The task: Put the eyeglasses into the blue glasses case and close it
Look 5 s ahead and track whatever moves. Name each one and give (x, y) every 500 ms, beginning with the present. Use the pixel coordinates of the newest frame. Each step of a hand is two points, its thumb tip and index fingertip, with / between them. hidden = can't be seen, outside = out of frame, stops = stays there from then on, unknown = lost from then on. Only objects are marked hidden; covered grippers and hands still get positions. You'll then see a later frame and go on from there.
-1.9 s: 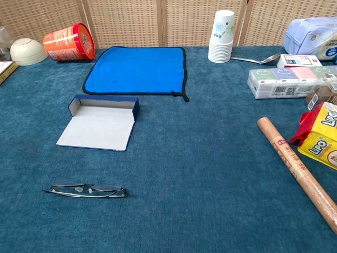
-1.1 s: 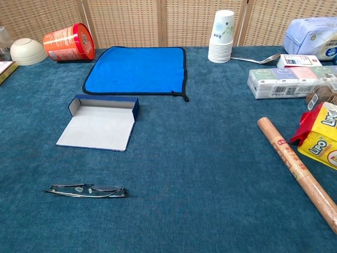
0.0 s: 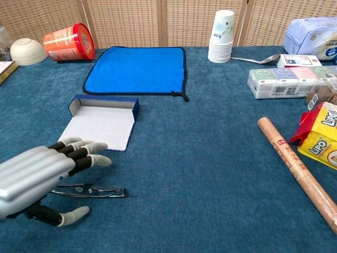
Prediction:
dark-framed eyeglasses: (86, 191) (88, 190) (86, 190) (82, 189) (72, 186) (57, 166) (48, 129) (67, 126) (83, 130) stops
five-fingered robot hand: (88, 209)/(111, 163) (101, 197)/(115, 168) (98, 193)/(111, 177) (93, 189)/(105, 183) (85, 184)/(94, 184) (70, 163)/(76, 168) (61, 128)/(66, 133) (79, 123)/(85, 121) (95, 122)/(111, 88) (90, 122)/(105, 74) (62, 143)/(79, 98)

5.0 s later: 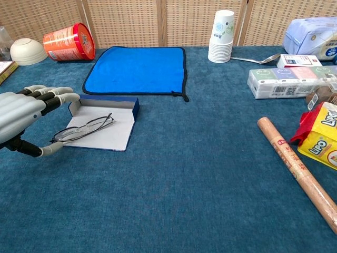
dark-framed eyeglasses: (83, 129) (83, 129) (83, 127) (81, 126) (82, 125) (82, 125) (88, 122) (96, 114) (102, 112) stops
five-fingered robot hand: (62, 143)/(79, 98) (65, 140)/(79, 95) (67, 128)/(78, 83) (62, 121)/(71, 77) (59, 119)/(67, 75) (53, 125)/(62, 82) (64, 115)/(70, 74) (77, 104)/(82, 65) (84, 101)/(90, 63) (87, 106)/(93, 68) (91, 115)/(101, 79)

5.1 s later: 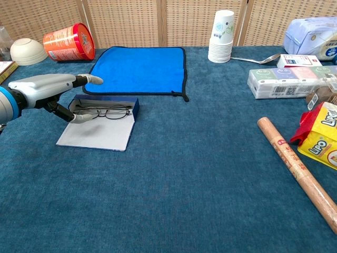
dark-framed eyeglasses: (102, 112) (103, 113) (106, 120) (107, 121) (111, 129) (85, 143) (77, 148) (62, 161) (61, 163) (60, 169) (57, 179)
blue glasses case: (100, 122) (100, 122) (106, 132) (107, 132) (106, 143) (78, 158) (70, 166) (54, 181) (53, 182) (53, 189) (52, 200)
five-fingered robot hand: (92, 116)/(102, 82) (104, 115)/(114, 83) (116, 120)/(130, 91) (133, 120)/(148, 91) (144, 139)/(165, 107) (110, 150)/(132, 114) (97, 160)/(123, 121) (83, 175)/(111, 132) (57, 170)/(83, 128) (55, 186)/(86, 139) (61, 198)/(95, 148)

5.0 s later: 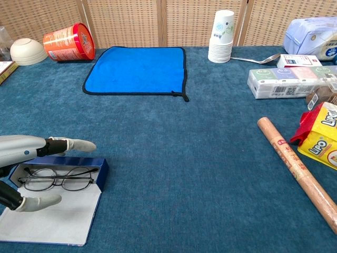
dark-framed eyeglasses: (57, 179) (57, 179) (57, 179) (56, 187) (46, 194) (43, 196) (40, 200) (39, 206) (37, 211) (33, 214) (32, 215)
blue glasses case: (52, 200) (52, 200) (52, 200) (46, 209) (31, 215) (29, 218) (28, 223) (28, 230) (28, 236) (26, 238) (26, 239)
five-fingered robot hand: (61, 198)/(95, 148) (73, 187)/(105, 138) (91, 203)/(125, 154) (84, 221)/(125, 167) (64, 220)/(107, 165) (42, 203)/(82, 151) (20, 217)/(63, 164) (25, 229)/(69, 172) (21, 236)/(66, 176) (5, 236)/(49, 176) (1, 234)/(40, 173)

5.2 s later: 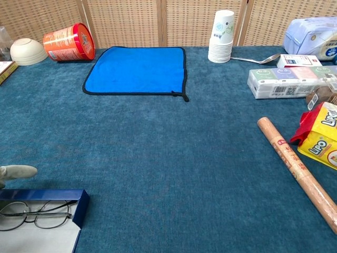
dark-framed eyeglasses: (32, 215) (32, 215) (32, 215) (32, 215) (32, 215) (32, 215) (32, 215) (32, 215) (32, 215) (33, 214) (40, 207)
blue glasses case: (26, 239) (26, 239) (26, 239) (26, 239) (26, 239) (26, 239) (26, 239) (26, 239) (26, 239) (28, 237) (37, 228)
five-fingered robot hand: (0, 233)/(36, 171) (0, 216)/(11, 153) outside outside outside outside outside outside outside outside outside

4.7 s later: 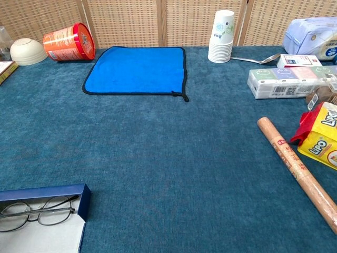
dark-framed eyeglasses: (34, 213) (44, 203) (55, 193) (65, 184) (72, 178) (75, 175) stops
blue glasses case: (30, 236) (42, 224) (55, 208) (65, 193) (73, 183) (78, 184) (81, 192) stops
five-fingered robot hand: outside (0, 252)/(8, 196) (0, 252)/(14, 183) (10, 240)/(25, 165) (22, 222)/(32, 149) (24, 205)/(27, 135) (16, 199)/(17, 129) outside outside outside (61, 153)/(84, 108)

